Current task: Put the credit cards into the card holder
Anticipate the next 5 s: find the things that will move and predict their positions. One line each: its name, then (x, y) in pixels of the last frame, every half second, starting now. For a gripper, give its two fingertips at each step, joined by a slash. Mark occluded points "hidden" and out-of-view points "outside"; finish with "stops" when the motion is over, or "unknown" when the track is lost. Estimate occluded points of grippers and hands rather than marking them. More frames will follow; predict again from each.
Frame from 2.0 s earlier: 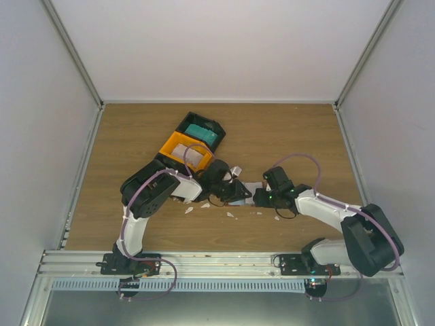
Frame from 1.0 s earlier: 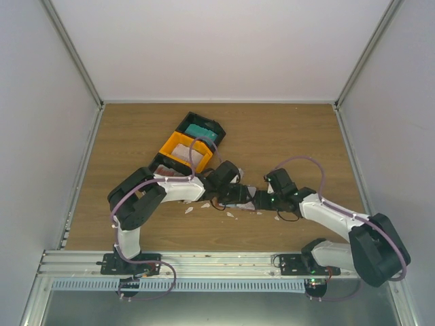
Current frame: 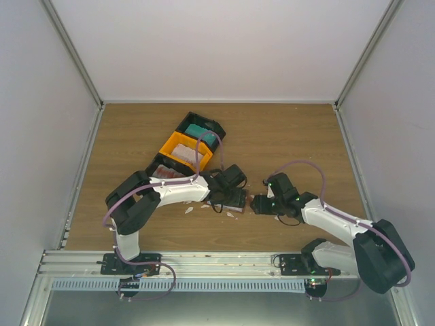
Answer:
teal credit card: (202, 134) (202, 134) (202, 134) (202, 134) (202, 134) hidden (203, 137) (204, 139) (205, 141) stops
robot's left gripper: (224, 199)/(244, 201) (224, 199)/(242, 203) (231, 201)/(242, 203) (235, 202)/(245, 204) (226, 184)/(244, 188) (213, 153)/(228, 154) (194, 164)/(208, 164) (181, 168)/(195, 168) (206, 131)/(222, 135) (207, 133)/(218, 136) (205, 139)/(214, 142)
robot's right gripper: (251, 205)/(265, 206) (248, 208)/(262, 208) (245, 208)/(254, 208) (246, 208)/(254, 208) (248, 191)/(262, 191) (245, 167)/(260, 168) (241, 170)/(256, 170) (240, 170)/(254, 170) (233, 167)/(246, 167) (229, 164)/(241, 165) (228, 167)/(240, 167)

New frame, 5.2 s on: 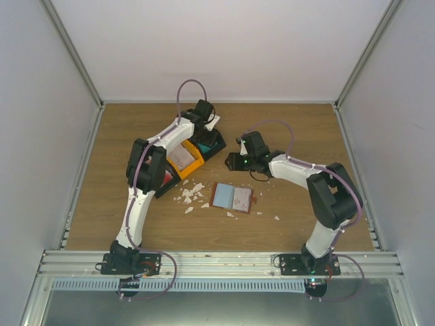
teal credit card: (205, 143) (206, 143) (208, 145) (208, 146) (208, 146) (208, 145) (206, 142) (215, 144) (223, 147) (230, 150) (235, 178)
robot's left gripper: (205, 140)/(215, 144) (207, 141)/(214, 144) (210, 144)/(216, 146) (213, 146)/(218, 147) (212, 148)/(217, 150) (212, 145)/(212, 145) (208, 125)/(209, 125) (217, 131)/(217, 131) (222, 141)/(222, 141) (218, 145)/(224, 144) (206, 180)/(216, 179)
robot's right gripper: (226, 162)/(238, 163) (224, 163)/(235, 163) (219, 155)/(231, 155) (220, 156)/(231, 156) (220, 157)/(231, 157) (225, 157)/(236, 157) (230, 146)/(242, 147) (229, 146)/(236, 145) (229, 151)/(229, 151) (233, 156)/(233, 156) (238, 186)/(238, 186)

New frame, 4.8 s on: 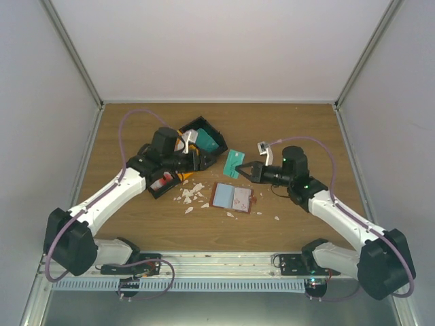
teal credit card: (234, 164) (238, 199) (238, 199) (237, 199) (237, 199) (236, 198) (235, 197) (233, 196) (232, 195) stops
robot's left gripper: (204, 162)/(216, 160) (212, 193)/(222, 192) (210, 195)/(219, 196) (208, 193)/(218, 194) (211, 194)/(215, 194) (211, 194)/(214, 194) (211, 194)/(214, 194) (211, 194)/(215, 194) (213, 194)/(216, 195) stops
robot's right gripper: (236, 168)/(237, 169) (240, 202)/(240, 202) (239, 202)/(240, 202) (238, 201)/(239, 202) (239, 201)/(239, 202) (239, 200)/(239, 201) (238, 199)/(238, 200) (235, 198)/(236, 198) (234, 198)/(235, 198) (232, 196)/(233, 197) (230, 192)/(236, 196)

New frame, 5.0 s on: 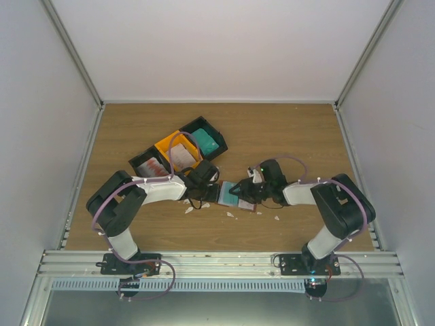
brown leather card holder: (238, 196) (240, 194) (240, 194) (240, 194) (240, 194) (240, 194) (241, 193) (246, 193) (253, 192) stops
teal credit card: (230, 194) (232, 193) (232, 193) (232, 193) (232, 193) (232, 193) (233, 193) (239, 192) (246, 193) stops
robot's left gripper: (216, 196)/(219, 196) (217, 197)/(221, 197) (211, 198)/(219, 198) (199, 192)/(220, 193) (200, 197)/(221, 197) (210, 199)/(224, 199) (217, 196)/(225, 195) (216, 193)/(223, 193) stops
robot's right gripper: (230, 191)/(236, 195) (226, 189)/(235, 191) (235, 184)/(248, 186) (249, 176)/(269, 179) (258, 190)/(271, 193) (257, 195)/(268, 196) (255, 194)/(267, 194) (267, 192)/(277, 193) (283, 190)/(291, 191) (265, 181)/(280, 183) (268, 185)/(280, 187)

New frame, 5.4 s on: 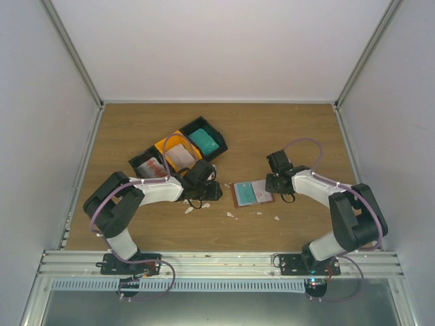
brown leather card holder: (252, 193) (248, 192) (244, 192) stops
robot's left gripper: (213, 194)/(222, 194) (215, 195)/(222, 195) (226, 195)/(228, 194) (228, 195)/(230, 195) (217, 199)/(219, 199) (219, 194)/(225, 194) (224, 188)/(233, 188) (231, 189)/(242, 190) (232, 186)/(239, 186) stops
robot's right gripper: (274, 186)/(278, 186) (270, 182)/(271, 182) (254, 179)/(255, 180) (240, 190)/(241, 190) (232, 193)/(240, 195) (244, 177)/(253, 178) (251, 186)/(256, 187) (249, 190)/(253, 191) (246, 192)/(250, 193) (251, 186)/(259, 188) (244, 192)/(251, 195)

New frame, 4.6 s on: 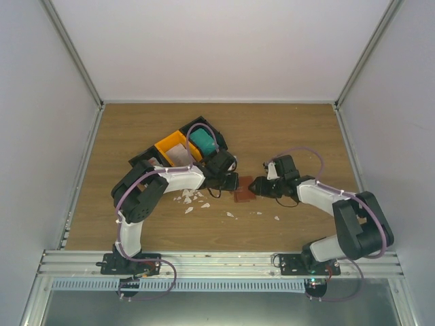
brown leather card holder: (244, 189) (243, 188) (243, 188) hidden hidden hidden (243, 195) stops
robot's left gripper: (234, 185)/(237, 185) (234, 185)/(237, 185) (232, 186)/(235, 186) (221, 175)/(236, 176) (206, 156)/(223, 157) (192, 151)/(208, 150) (190, 155)/(207, 153) (208, 179)/(223, 178) (218, 194)/(231, 194) (225, 196)/(237, 195) (227, 193)/(236, 194)
robot's right gripper: (249, 188)/(257, 190) (243, 192)/(250, 195) (244, 191)/(246, 192) (259, 174)/(262, 174) (278, 176)/(281, 176) (248, 195)/(254, 192) (219, 201)/(234, 195) (240, 188)/(256, 185) (245, 194)/(256, 192) (242, 199)/(250, 198) (245, 195)/(257, 194)

